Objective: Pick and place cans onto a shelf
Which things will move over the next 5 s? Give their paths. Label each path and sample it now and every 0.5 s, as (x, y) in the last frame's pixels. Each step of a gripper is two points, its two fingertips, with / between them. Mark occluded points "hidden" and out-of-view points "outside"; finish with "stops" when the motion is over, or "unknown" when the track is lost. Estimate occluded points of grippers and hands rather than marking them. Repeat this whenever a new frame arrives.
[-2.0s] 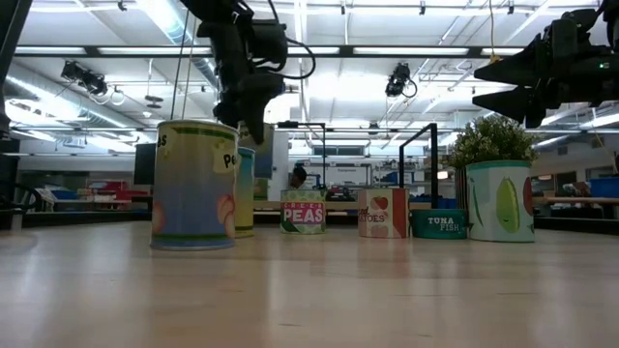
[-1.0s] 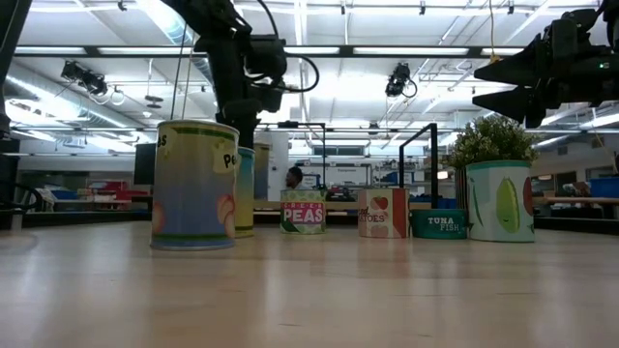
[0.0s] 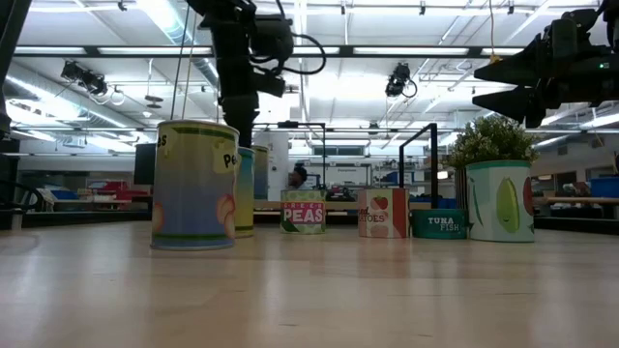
robot's left gripper: (243, 142)/(247, 152) (258, 127)/(256, 135) (250, 103)/(236, 109) (210, 93)/(191, 86) (197, 69)/(176, 59) (196, 69)/(169, 60) (184, 102)/(157, 86) (176, 153)/(172, 148) (181, 158)/(177, 151) (185, 158)/(181, 151) (186, 157)/(182, 149)
robot's right gripper: (473, 77)/(472, 102) (473, 77)/(472, 103) (473, 77)/(472, 102) (476, 47)/(469, 84) (477, 32)/(460, 77) (437, 40)/(431, 78) (380, 44)/(382, 79) (305, 74)/(317, 101) (250, 122)/(271, 139) (219, 131)/(244, 145) (224, 143)/(248, 155)

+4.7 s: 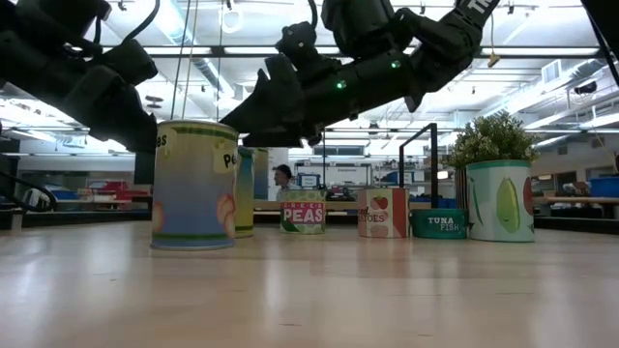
carrots can: (226, 192) (226, 192) (226, 192) (232, 180) (245, 148) (262, 120) (286, 130) (289, 143) (286, 140) (294, 140) (297, 153)
robot's left gripper: (186, 157)/(182, 149) (185, 158)/(182, 149) (187, 162)/(184, 154) (206, 166)/(201, 159) (210, 152)/(200, 141) (210, 151)/(199, 138) (210, 151)/(199, 139) (210, 152)/(199, 140) stops
robot's right gripper: (218, 130)/(243, 144) (227, 153)/(251, 162) (219, 170)/(244, 175) (218, 176)/(237, 181) (226, 153)/(242, 160) (259, 99)/(271, 109) (288, 123)/(299, 128) (280, 135)/(292, 139) (279, 131)/(291, 137) (289, 125)/(300, 130) (288, 149)/(299, 152)

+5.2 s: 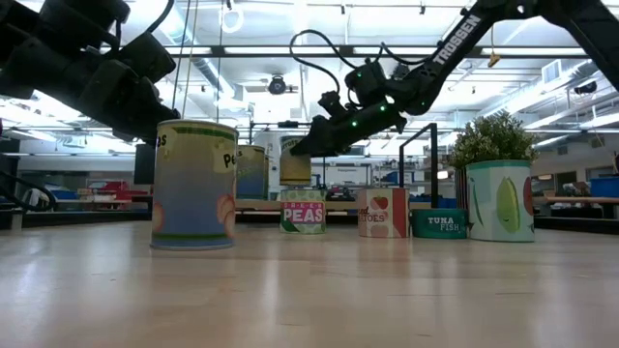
carrots can: (295, 160) (295, 165) (299, 172) (301, 175) (302, 177) (298, 177) (293, 177) stops
robot's left gripper: (212, 152)/(203, 143) (212, 152)/(203, 142) (212, 152)/(203, 142) (210, 156)/(201, 145) (209, 156)/(201, 145) (209, 157)/(201, 147) (208, 158)/(200, 148) (208, 159)/(201, 150) (206, 159)/(203, 156) stops
robot's right gripper: (290, 151)/(300, 155) (288, 155)/(298, 159) (293, 165)/(303, 169) (296, 172)/(308, 175) (317, 185)/(327, 177) (319, 175)/(333, 163) (307, 166)/(321, 158) (312, 175)/(324, 162) (278, 151)/(287, 131) (257, 171)/(268, 144) (257, 171)/(264, 145)

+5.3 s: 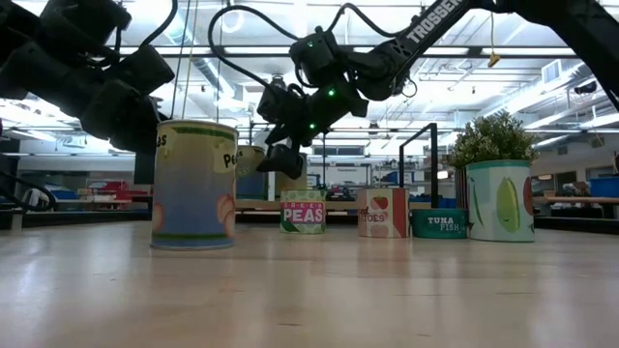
robot's left gripper: (205, 162)/(199, 159) (205, 162)/(199, 160) (189, 183)/(162, 170) (169, 199)/(132, 178) (178, 191)/(146, 168) (182, 173)/(149, 152) (193, 161)/(167, 141) (193, 165)/(172, 154) (185, 167)/(149, 141) (205, 162)/(189, 149) (183, 181)/(138, 154)
robot's right gripper: (257, 169)/(265, 143) (253, 161)/(264, 135) (235, 87)/(251, 77) (205, 61)/(221, 79) (229, 97)/(243, 103) (253, 153)/(269, 145) (242, 152)/(261, 151) (254, 151)/(276, 148) (240, 149)/(261, 150) (245, 145)/(267, 149) (259, 154)/(271, 162)

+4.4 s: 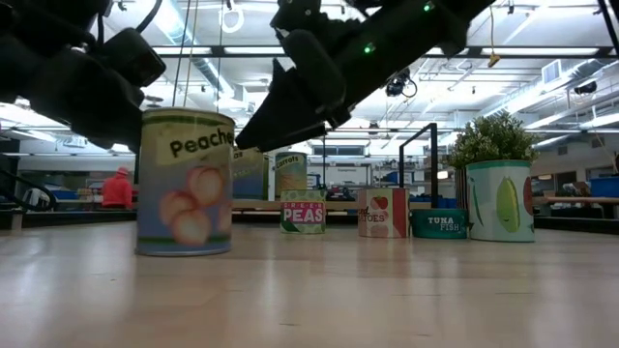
peaches can: (186, 183) (186, 183) (186, 183) (186, 183) (190, 182) (216, 142) (262, 112) (287, 149) (293, 157) (291, 161) (288, 166)
robot's left gripper: (202, 164)/(181, 148) (183, 182)/(138, 155) (186, 178)/(142, 150) (198, 170)/(167, 147) (200, 169)/(171, 149) (198, 171)/(170, 153) (197, 173)/(168, 156) stops
robot's right gripper: (241, 145)/(262, 149) (261, 155)/(275, 158) (231, 176)/(248, 184) (196, 141)/(221, 164) (174, 151)/(205, 170) (198, 97)/(222, 113) (252, 92)/(269, 97) (275, 139)/(291, 143) (282, 141)/(299, 146) (274, 130)/(293, 139) (278, 137)/(298, 144)

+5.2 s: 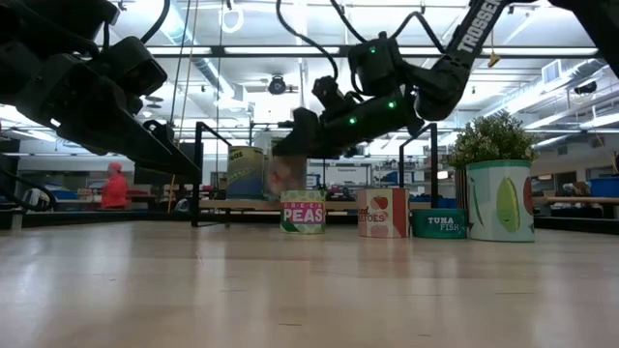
robot's right gripper: (274, 152)/(294, 156) (274, 156)/(295, 159) (277, 160)/(299, 163) (280, 170)/(301, 172) (273, 164)/(294, 166) (272, 161)/(293, 162) (270, 154)/(291, 154) (268, 148)/(290, 148) (266, 139)/(288, 139) (272, 121)/(292, 121) (301, 148)/(320, 144)

